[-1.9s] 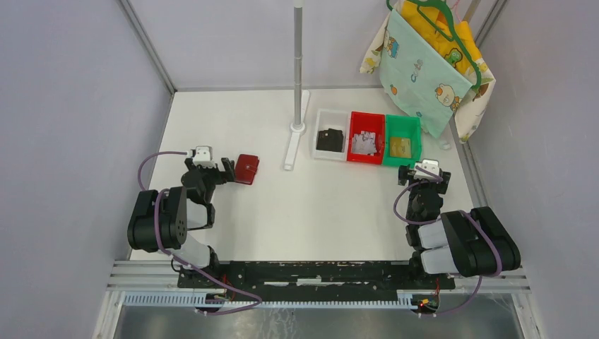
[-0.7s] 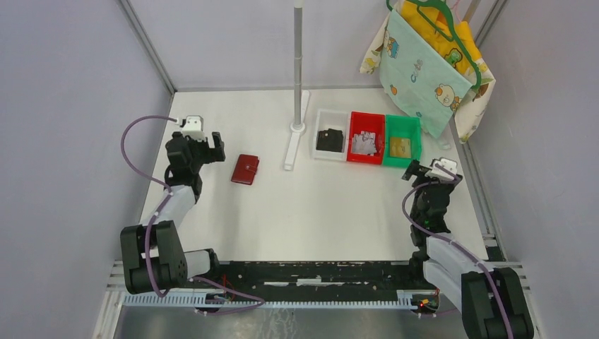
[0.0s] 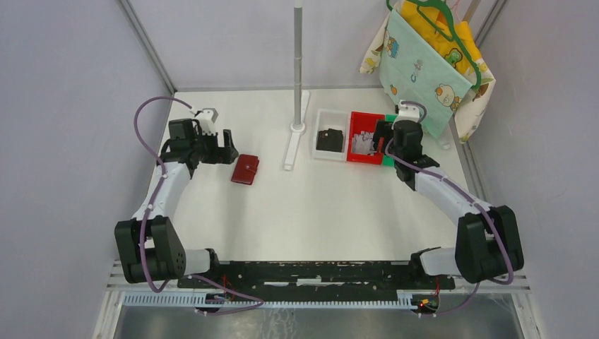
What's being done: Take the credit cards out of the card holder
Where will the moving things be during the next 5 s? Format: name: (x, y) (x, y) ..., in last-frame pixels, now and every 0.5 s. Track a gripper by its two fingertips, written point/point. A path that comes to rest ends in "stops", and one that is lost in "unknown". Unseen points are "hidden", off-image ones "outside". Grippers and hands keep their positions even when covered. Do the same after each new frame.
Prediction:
red card holder: (245, 169) (245, 169) (245, 169) (245, 169) (245, 169) (245, 169) (245, 169) (251, 170) (260, 168) (268, 157) (278, 162)
white bin: (330, 135) (330, 135) (329, 135) (317, 153) (314, 161) stops
red bin: (366, 138) (366, 138) (364, 138) (354, 154) (351, 163) stops
green bin: (402, 141) (402, 141) (401, 141) (391, 156) (389, 165) stops
robot's left gripper: (215, 152)/(237, 153) (227, 162)/(248, 165) (227, 164)/(248, 167) (227, 163)/(248, 167) (234, 167)/(253, 171) (232, 166)/(250, 170) (229, 168)/(243, 170) (245, 167)/(247, 167) (252, 167)/(252, 167) (262, 155)/(262, 155) (273, 161)/(273, 161)
robot's right gripper: (376, 137)/(400, 140) (374, 140)/(395, 140) (378, 142)/(386, 142) (361, 158)/(367, 157) (365, 167)/(378, 168) (353, 148)/(377, 149) (336, 158)/(360, 155) (313, 165)/(336, 158) (299, 171)/(320, 163) (281, 173)/(300, 166) (277, 170)/(290, 169)

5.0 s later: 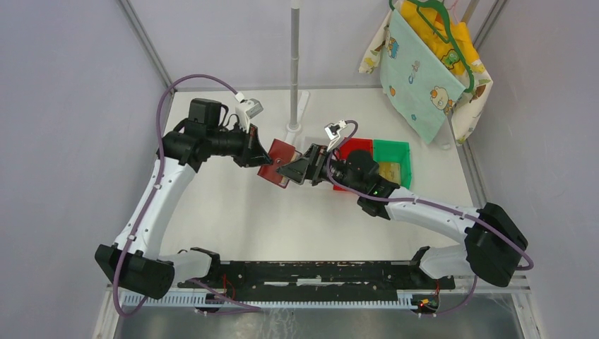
red card holder: (279, 163) (276, 167) (281, 157) (283, 160) (282, 159) (277, 156) (275, 160) (277, 166) (273, 155) (269, 146) (267, 146)
robot's left gripper: (272, 161)/(272, 161) (270, 165)/(270, 165) (267, 171)/(277, 182) (274, 175)/(276, 181) (275, 175)/(276, 177) (269, 169)/(271, 172) (269, 169)/(277, 181) (274, 178)/(275, 185) (273, 171)/(274, 173) (265, 157)/(267, 158) (265, 159)/(267, 160)
robot's right gripper: (277, 169)/(289, 168) (281, 164)/(284, 165) (286, 154)/(287, 154) (288, 158)/(288, 157) (287, 160)/(287, 151) (277, 149)/(280, 146) (276, 152)/(277, 150) (281, 159)/(280, 156) (278, 150)/(285, 139) (272, 143)/(293, 137) (267, 142)/(282, 138)

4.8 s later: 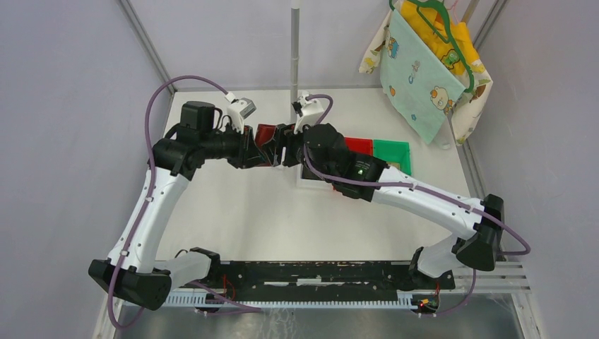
red card holder: (268, 146) (267, 146) (266, 146) (267, 144) (267, 143) (271, 146) (274, 155) (273, 161) (273, 164) stops
robot's left gripper: (265, 159)/(267, 160) (265, 159)/(267, 160) (264, 159)/(266, 160) (263, 158)/(265, 159) (263, 156)/(265, 158) (270, 159)/(271, 160) (273, 169)/(273, 171) (271, 175)/(271, 177) (271, 178)/(272, 180) (272, 182)/(272, 185) (263, 154)/(275, 173)
robot's right gripper: (264, 144)/(282, 139) (268, 142)/(282, 139) (269, 143)/(275, 142) (274, 143)/(274, 143) (293, 147)/(293, 147) (295, 143)/(316, 136) (287, 164)/(292, 144) (286, 165)/(288, 154) (290, 167)/(290, 160) (279, 175)/(279, 171) (283, 158)/(283, 158)

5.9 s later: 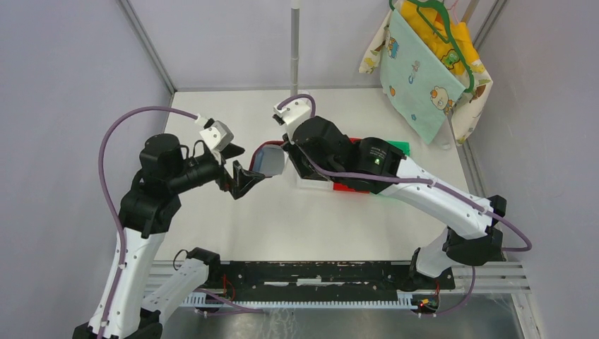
red card holder: (269, 159) (264, 163) (260, 166) (256, 175) (258, 170) (261, 144) (260, 137) stops
robot's left gripper: (246, 151)/(264, 174) (244, 154)/(258, 178) (240, 153)/(251, 171) (249, 169)/(252, 177) (256, 173)/(257, 177) (265, 135)/(266, 137) (263, 133)/(264, 134) stops
robot's right gripper: (292, 154)/(292, 154) (289, 157)/(289, 157) (283, 164)/(283, 164) (270, 181)/(270, 181) (265, 178)/(282, 148) (309, 178)/(326, 145) (287, 170)/(294, 143) (278, 169)/(275, 153) (275, 156)/(274, 150) (277, 157)/(275, 148) (278, 163)/(274, 154)

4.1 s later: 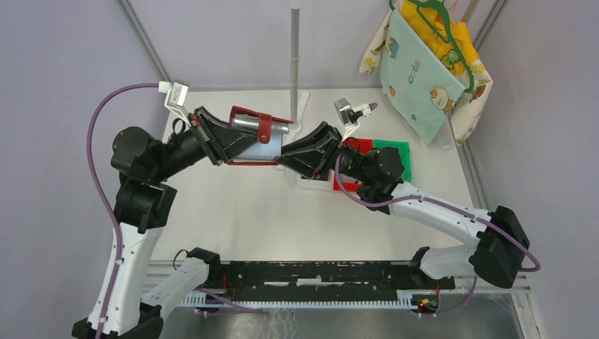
red card holder: (257, 137) (257, 137) (255, 136) (252, 136) (248, 138) (242, 141) (246, 139) (251, 147) (257, 153) (252, 160) (244, 166)
robot's left gripper: (262, 132)/(263, 133) (262, 132)/(263, 133) (261, 130)/(261, 131) (259, 131)/(260, 132) (256, 130)/(256, 131) (252, 130)/(253, 132) (256, 140)/(269, 153) (232, 141)/(255, 166) (226, 145)/(249, 169) (231, 149)/(254, 172) (240, 156)/(260, 180)
robot's right gripper: (276, 155)/(275, 149) (279, 161)/(275, 149) (276, 162)/(274, 154) (273, 159)/(270, 151) (269, 156)/(265, 151) (265, 158)/(259, 152) (273, 151)/(273, 151) (275, 152)/(275, 152) (269, 160)/(269, 160) (274, 164)/(274, 164) (256, 171)/(256, 171)

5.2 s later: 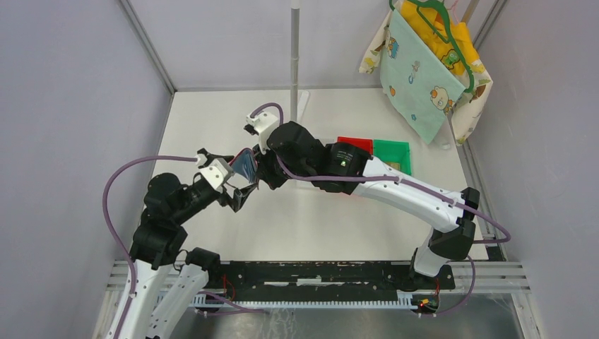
red card holder: (243, 168) (244, 169) (244, 166) (246, 166) (249, 172) (254, 178) (260, 186) (263, 192) (267, 192) (272, 192) (275, 191)
robot's left gripper: (236, 157)/(257, 181) (238, 157)/(256, 179) (238, 158)/(252, 174) (233, 155)/(246, 169) (233, 156)/(249, 175) (237, 158)/(249, 175) (253, 178)/(253, 180) (253, 186)/(254, 188) (251, 188)/(252, 190) (255, 178)/(261, 206) (249, 171)/(262, 198)
robot's right gripper: (257, 173)/(257, 173) (257, 177)/(257, 177) (258, 175)/(258, 175) (262, 174)/(262, 174) (269, 181)/(269, 181) (271, 189)/(271, 189) (270, 194)/(284, 167) (256, 182)/(267, 153) (261, 190)/(262, 186) (276, 205)/(276, 205) (278, 186)/(278, 185)

